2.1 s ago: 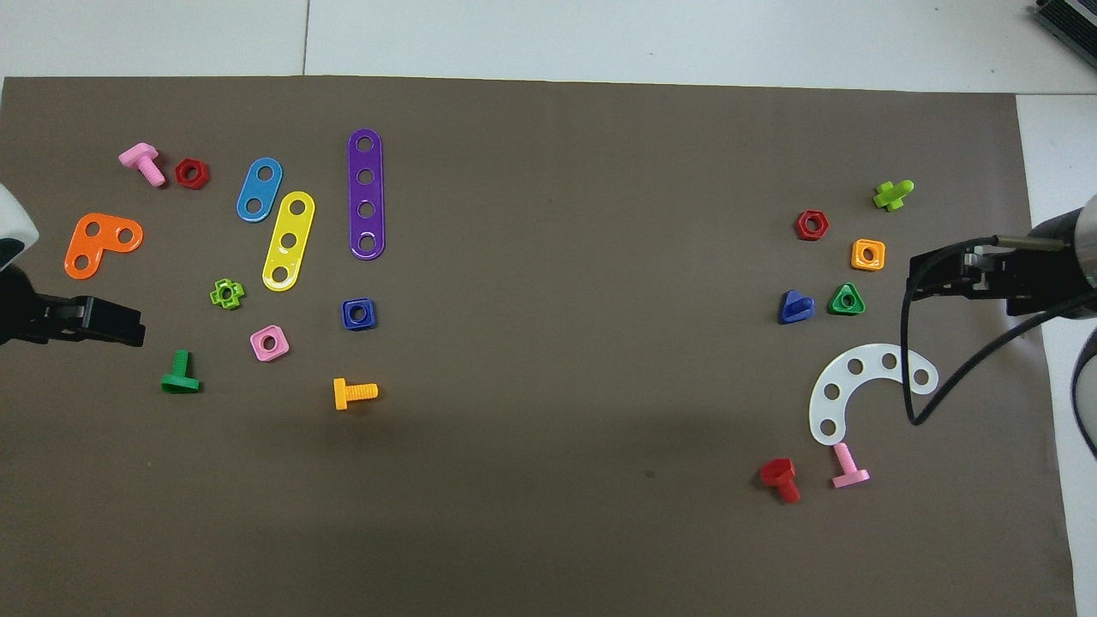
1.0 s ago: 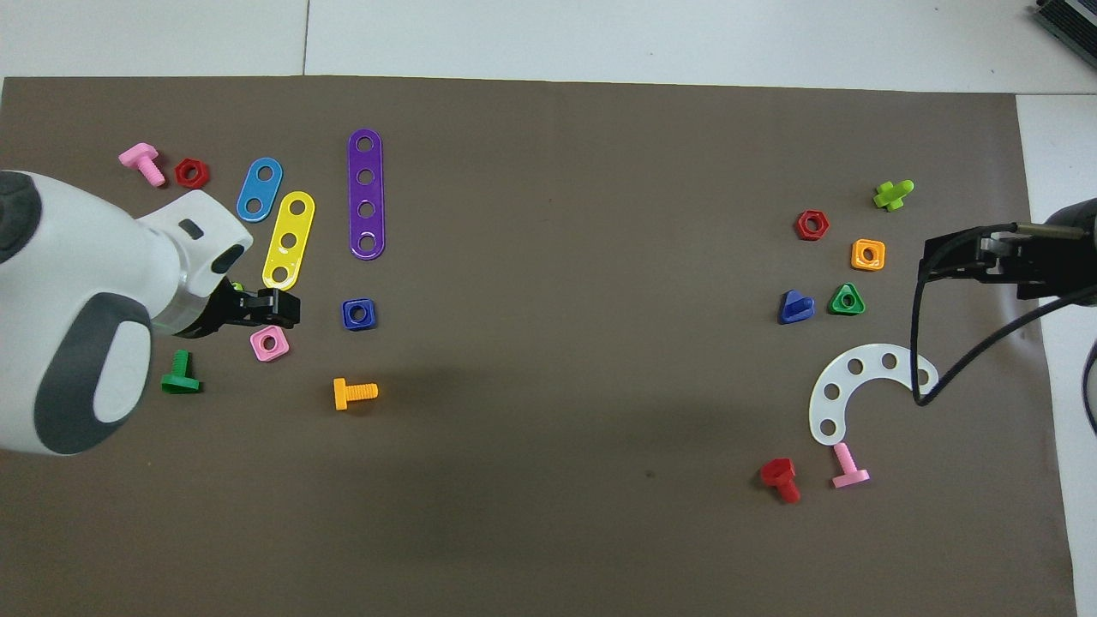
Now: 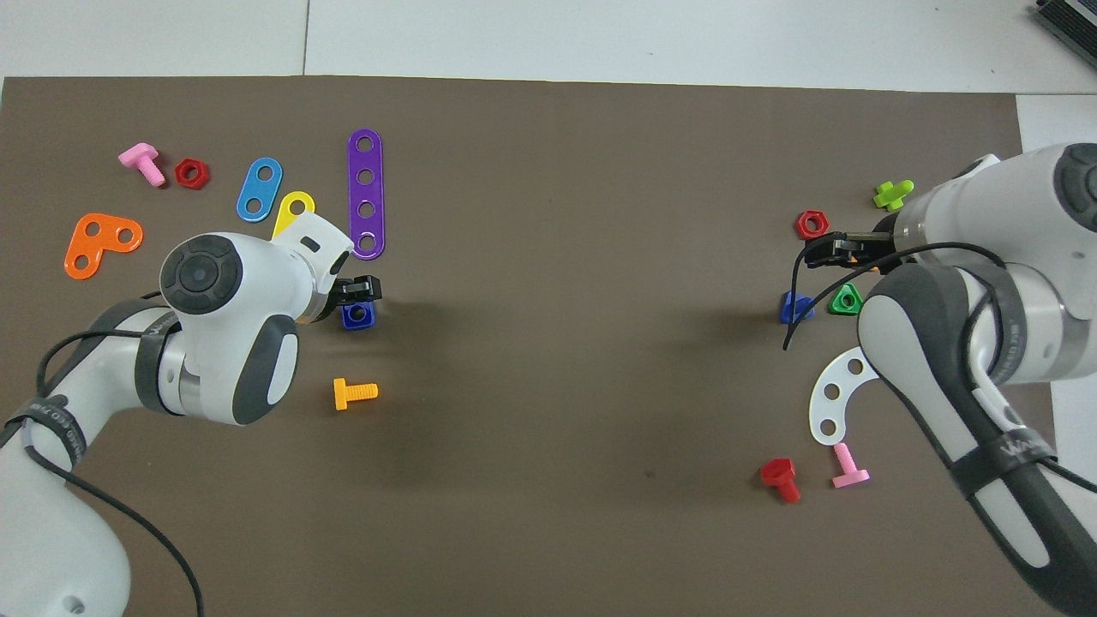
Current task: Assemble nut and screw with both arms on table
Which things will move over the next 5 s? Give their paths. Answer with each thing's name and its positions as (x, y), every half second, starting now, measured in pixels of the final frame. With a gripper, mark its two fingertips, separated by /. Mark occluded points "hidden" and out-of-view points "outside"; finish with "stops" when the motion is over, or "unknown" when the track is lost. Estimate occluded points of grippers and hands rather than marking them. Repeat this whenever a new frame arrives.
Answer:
blue square nut: (358, 314) (358, 314) (358, 314) (357, 318) (353, 309) (336, 285) (301, 275) (275, 271) (307, 272) (365, 275) (479, 296)
blue triangular-head screw: (795, 308) (795, 308) (795, 308) (789, 310) (747, 308) (641, 307) (595, 320) hidden hidden (574, 353) (574, 353)
robot's left gripper: (371, 289)/(324, 297) (375, 299)/(338, 305) (372, 305)/(336, 312) (369, 308)/(341, 315) (370, 305)/(342, 313) (357, 274)/(326, 283) (296, 261)/(260, 270) (292, 260)/(256, 270) (337, 262)/(301, 273) (396, 263)/(361, 275) (497, 281)/(464, 295)
robot's right gripper: (877, 269)/(811, 264) (838, 292)/(780, 291) (823, 299)/(775, 299) (804, 299)/(792, 299) (771, 286)/(759, 285) (654, 296)/(641, 293) (599, 323)/(586, 320) (585, 342)/(573, 340) (590, 349)/(578, 347) (626, 330)/(580, 321) (757, 298)/(688, 281)

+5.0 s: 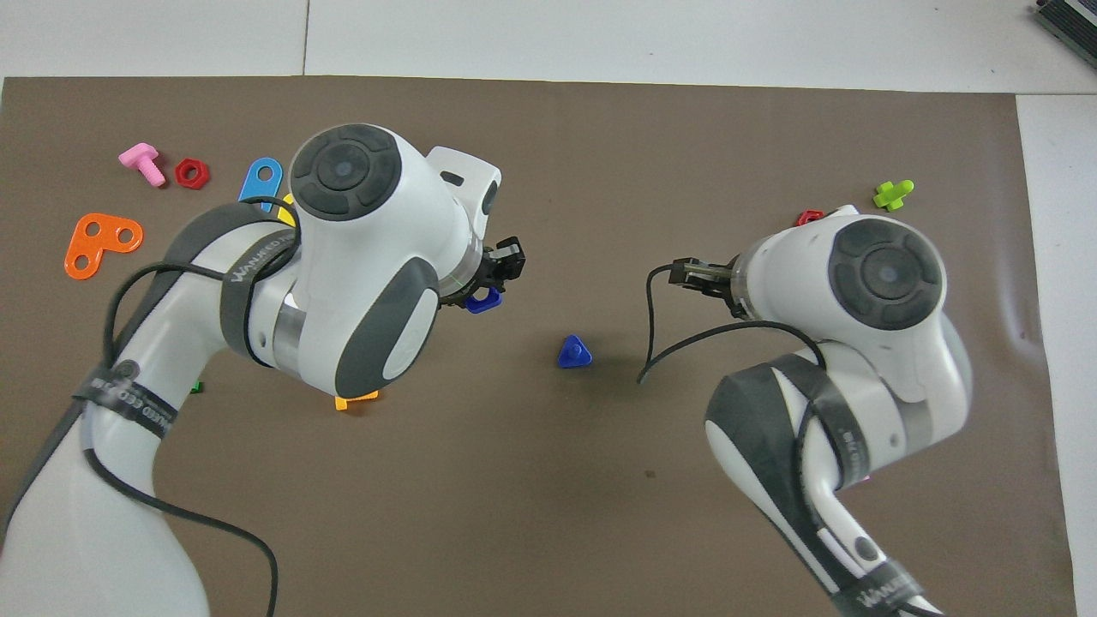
blue square nut: (482, 297) (548, 322) (570, 344) (579, 355) (584, 366) (576, 358) (568, 348) (569, 357) (567, 365) stops
blue triangular-head screw: (574, 353) (574, 353) (575, 354) (579, 358) (584, 368) (577, 368) (565, 366) (567, 367) (565, 372) stops
robot's left gripper: (499, 282)/(466, 296) (563, 309)/(533, 321) (582, 333)/(553, 344) (591, 348)/(562, 360) (596, 363)/(567, 374) (581, 340)/(553, 353) (584, 328)/(556, 342) (579, 350)/(552, 363) (576, 358)/(548, 371) (583, 349)/(539, 371) (480, 233)/(419, 276)
robot's right gripper: (760, 298)/(691, 281) (928, 278)/(851, 258) (1008, 280)/(915, 259) (1013, 284)/(919, 263) (1018, 285)/(922, 267) (1027, 285)/(931, 266) stops

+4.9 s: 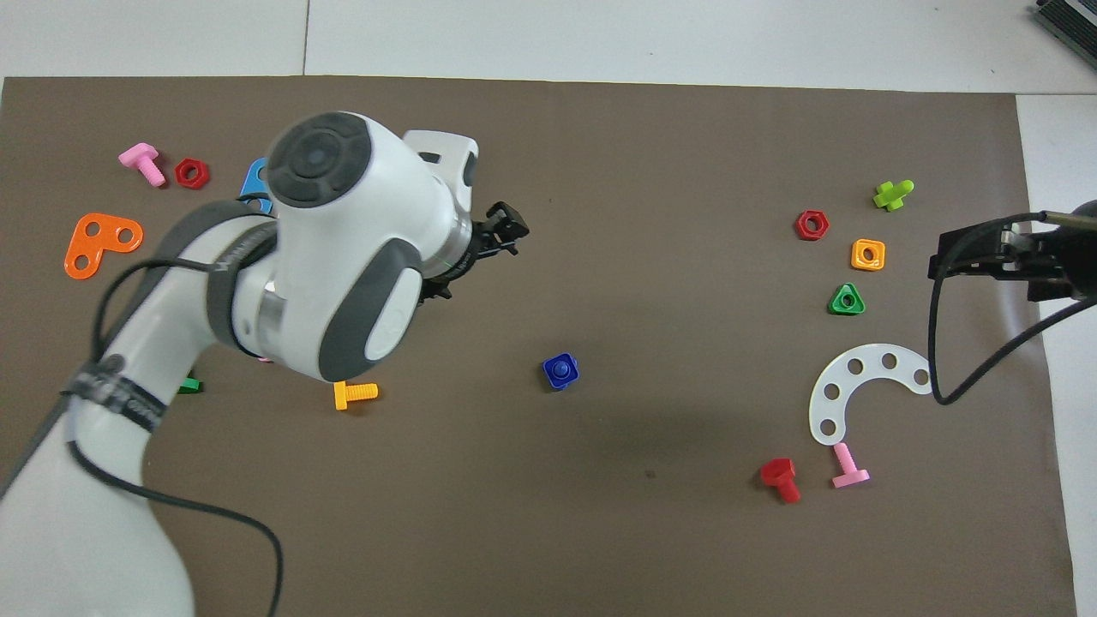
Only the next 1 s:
robot's left gripper: (507, 244)/(448, 285) (262, 202)/(192, 241) (137, 231)/(46, 237)

